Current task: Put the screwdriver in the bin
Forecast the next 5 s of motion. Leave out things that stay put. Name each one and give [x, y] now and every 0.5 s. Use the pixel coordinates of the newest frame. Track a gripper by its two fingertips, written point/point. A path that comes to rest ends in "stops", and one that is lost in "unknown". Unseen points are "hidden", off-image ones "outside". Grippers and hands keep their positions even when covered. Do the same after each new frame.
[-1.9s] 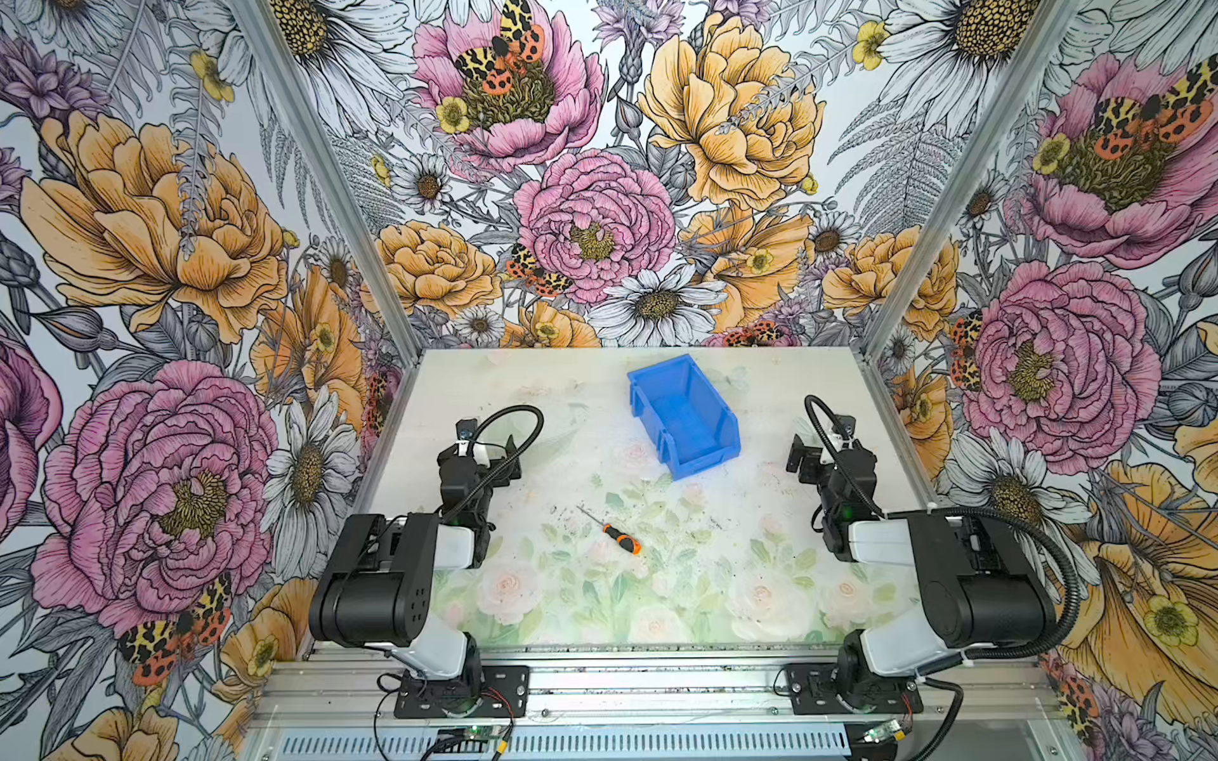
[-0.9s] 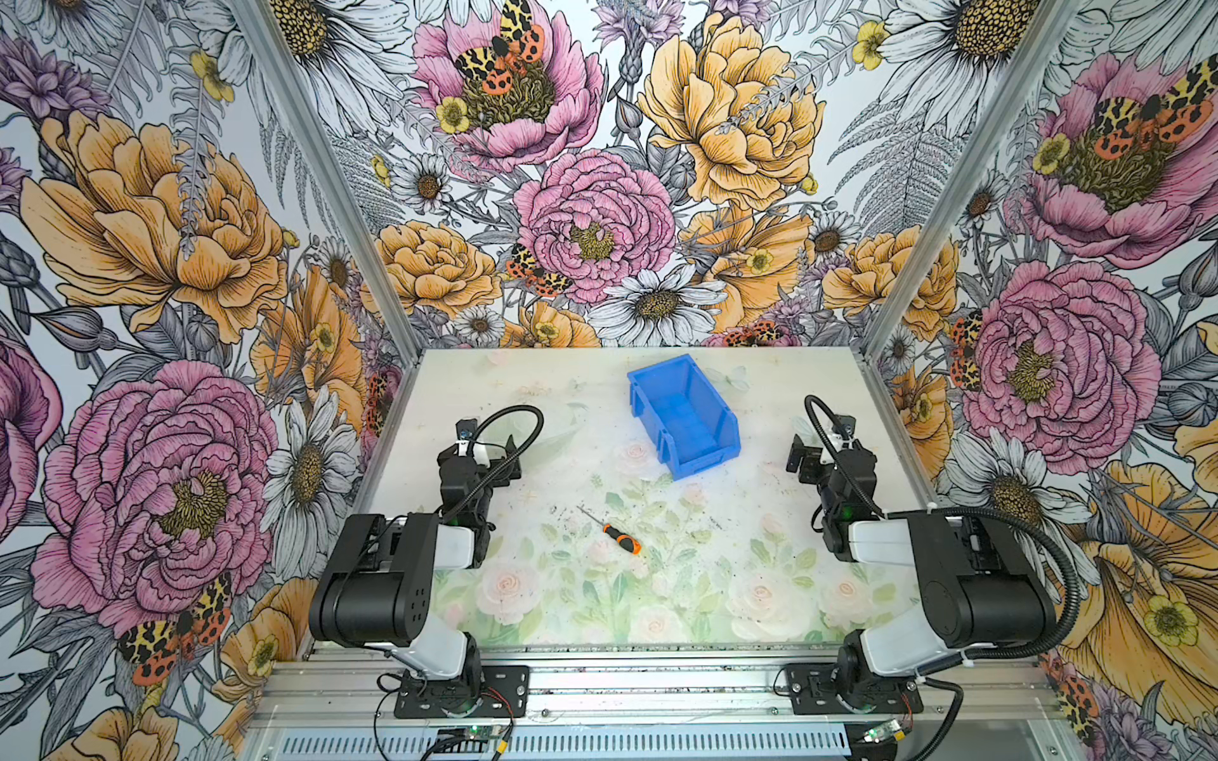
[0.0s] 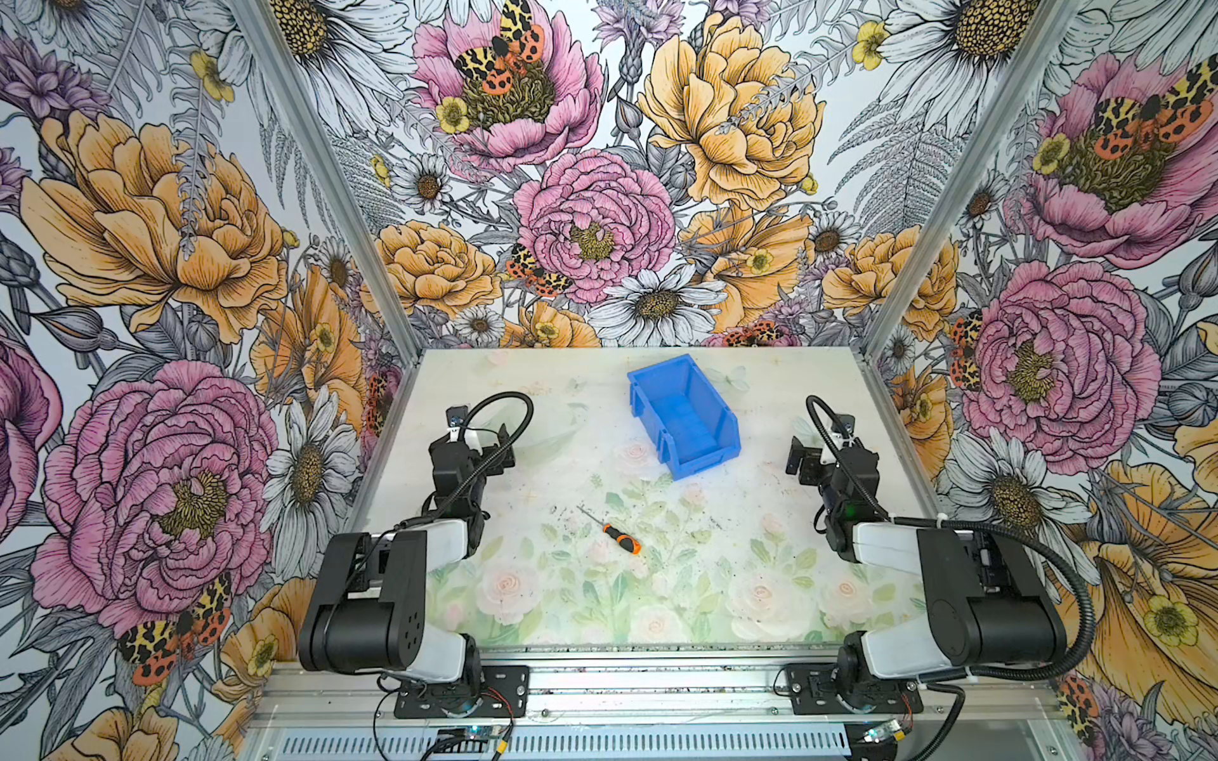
orange and black screwdriver: [615, 533] [615, 533] [615, 533] [615, 533] [615, 533] [615, 533] [615, 533] [615, 533] [619, 532] [629, 501] [666, 434]
robot's left gripper: [456, 434]/[504, 428] [455, 436]/[504, 428] [470, 428]/[520, 419] [491, 446]/[541, 431] [538, 496]/[584, 473] [573, 520]/[617, 497] [592, 536]/[629, 521] [604, 543]/[629, 533] [614, 542]/[623, 538] [620, 512]/[628, 508] [666, 426]/[673, 423]
robot's right gripper: [795, 439]/[845, 444] [776, 438]/[827, 438] [776, 442]/[827, 450] [743, 445]/[792, 447] [714, 478]/[759, 474] [716, 499]/[760, 493] [717, 506]/[761, 501] stops

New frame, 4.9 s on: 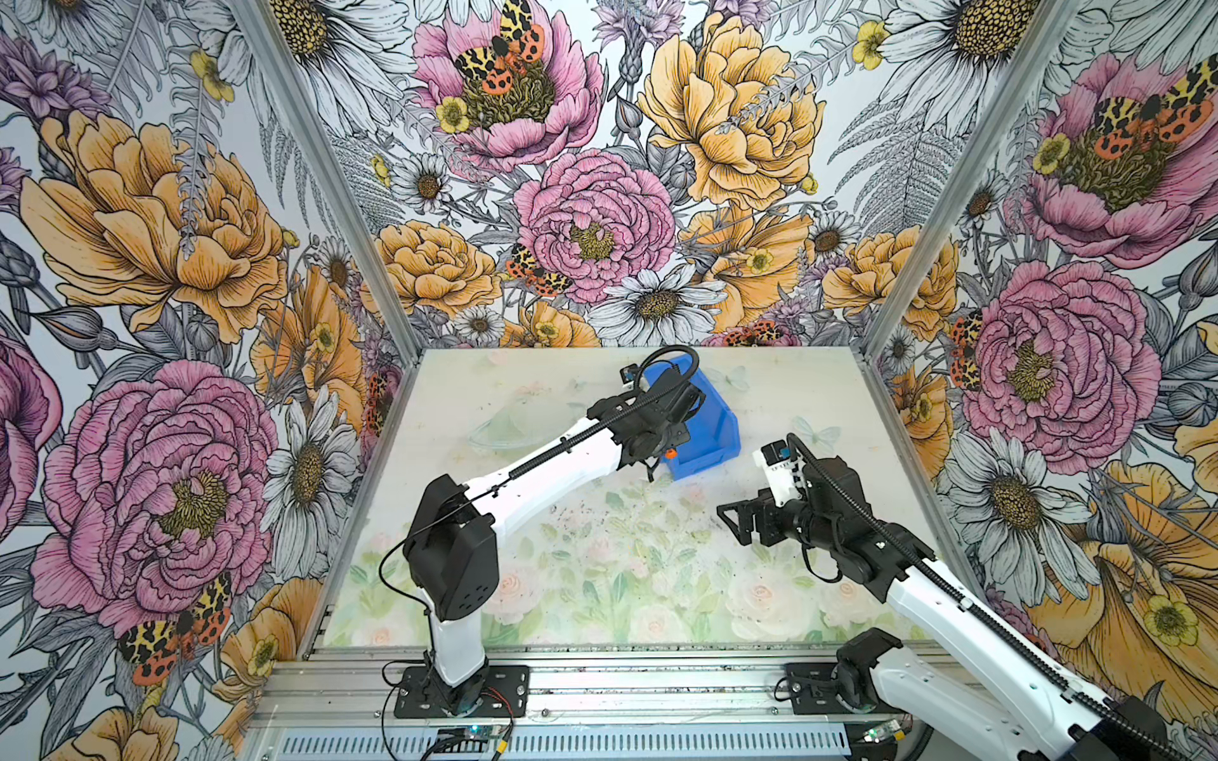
orange and black screwdriver: [660, 439] [691, 413] stops
robot's left gripper: [657, 432]/[665, 429] [680, 407]/[682, 406] [684, 408]/[685, 408] [679, 404]/[682, 403] [604, 430]/[619, 428] [531, 450]/[572, 440] [459, 477]/[511, 460] [445, 473]/[497, 464] [444, 465]/[494, 455] [461, 444]/[508, 440] [463, 439]/[509, 436]
robot's right gripper: [719, 510]/[758, 496] [723, 508]/[763, 493] [725, 508]/[765, 493] [737, 501]/[779, 490] [752, 490]/[799, 489] [768, 481]/[819, 488] [803, 471]/[857, 488] [809, 455]/[863, 469] [795, 441]/[847, 448] [794, 436]/[845, 441] [808, 440]/[858, 449]

